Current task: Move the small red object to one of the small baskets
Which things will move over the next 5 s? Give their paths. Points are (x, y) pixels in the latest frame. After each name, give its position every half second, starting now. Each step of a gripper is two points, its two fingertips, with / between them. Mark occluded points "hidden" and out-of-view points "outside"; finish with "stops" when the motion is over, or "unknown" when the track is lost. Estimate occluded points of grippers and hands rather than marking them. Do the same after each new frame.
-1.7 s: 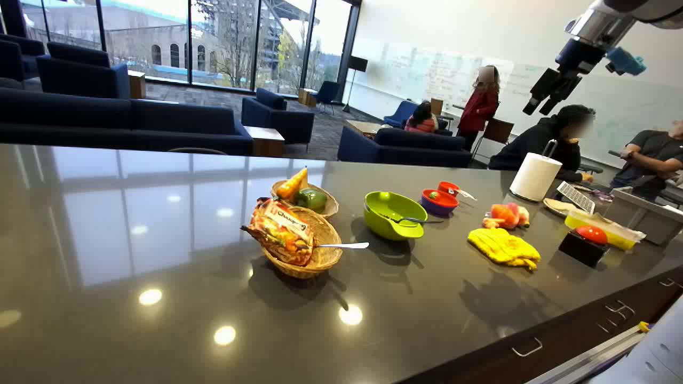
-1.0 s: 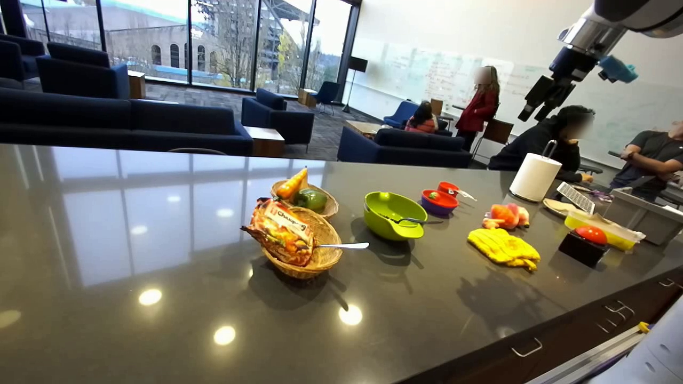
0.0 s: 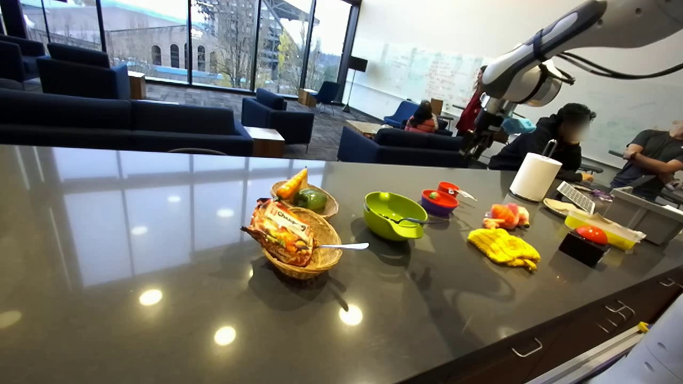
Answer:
gripper: (475, 160)/(460, 162) (462, 160)/(448, 160) (451, 167)/(438, 166) (454, 177)/(441, 176) (453, 185)/(440, 183) (450, 189)/(437, 187) (446, 192)/(434, 191) (444, 193)/(432, 192) (442, 195)/(431, 195) (440, 197)/(429, 196) (439, 200)/(432, 199)

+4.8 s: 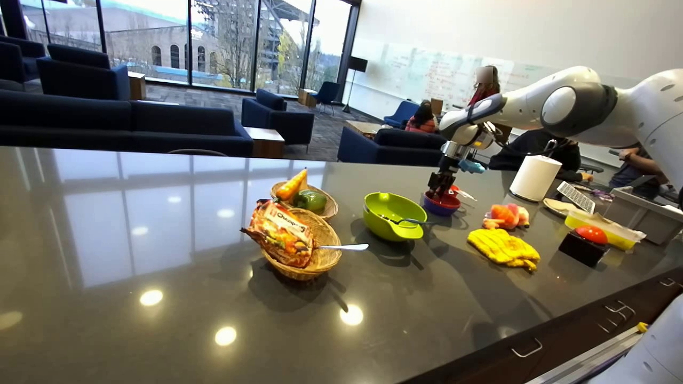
small red strawberry: (437, 198) (437, 187) (437, 176) (437, 167) (434, 163) (429, 167) hidden (403, 195) (406, 195) (409, 194) (412, 194)
gripper: (439, 199)/(430, 198) (440, 199)/(434, 199) (442, 184)/(435, 184) (444, 163)/(437, 162) (443, 156)/(436, 156) (435, 163)/(429, 164) (428, 169)/(423, 171) (440, 171)/(434, 175) (452, 158)/(442, 164) (439, 150)/(428, 155) (433, 154)/(422, 159)

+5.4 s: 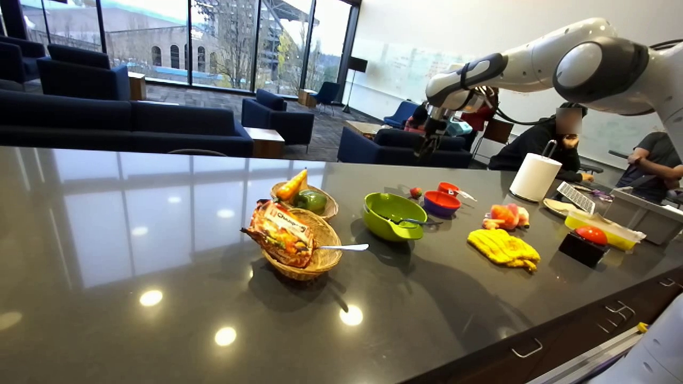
small red strawberry: (415, 192) (417, 191) (415, 191) (415, 191) (415, 191) (415, 191) (414, 192) (413, 187) (412, 179) (404, 169) (399, 154)
gripper: (427, 158)/(417, 161) (424, 162)/(414, 166) (424, 175)/(416, 180) (428, 178)/(422, 185) (424, 180)/(418, 186) (421, 184)/(415, 190) (421, 190)/(417, 194) (420, 191)/(417, 194) (419, 183)/(416, 186) (410, 170)/(407, 173) (402, 154)/(398, 157)

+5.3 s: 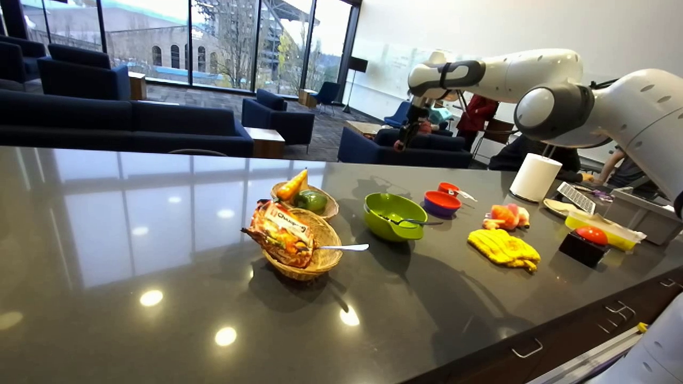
small red strawberry: (399, 146) (401, 142) (401, 143) (399, 150) (392, 161) (385, 164) (376, 167) (362, 170) (350, 174) (342, 179) (339, 183)
gripper: (405, 147)/(401, 149) (408, 142)/(403, 143) (408, 145)/(402, 145) (407, 151)/(400, 152) (400, 164)/(395, 165) (391, 168)/(387, 170) (383, 169)/(380, 171) (369, 171)/(367, 173) (356, 175)/(354, 177) (348, 179)/(346, 182) (345, 184)/(344, 186)

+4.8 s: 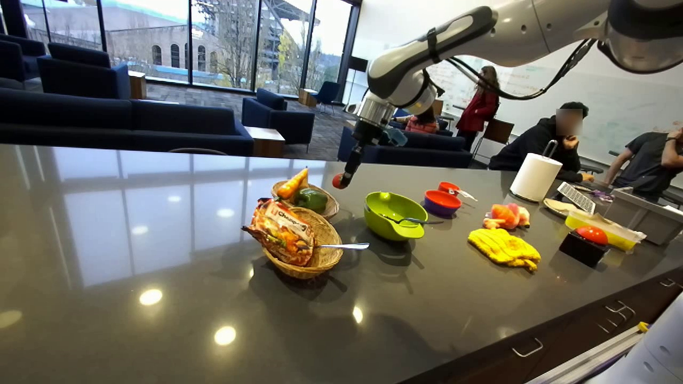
small red strawberry: (339, 181) (337, 186) (340, 192) (338, 197) (334, 199) (331, 201) (329, 205) (325, 208) stops
gripper: (346, 183)/(344, 185) (345, 188)/(344, 190) (346, 195)/(345, 196) (346, 200)/(345, 201) (341, 201)/(341, 203) (338, 203)/(339, 204) (338, 206)/(338, 207) (338, 202)/(339, 203) (340, 192)/(340, 194) (354, 170)/(350, 172) (384, 156)/(373, 158)

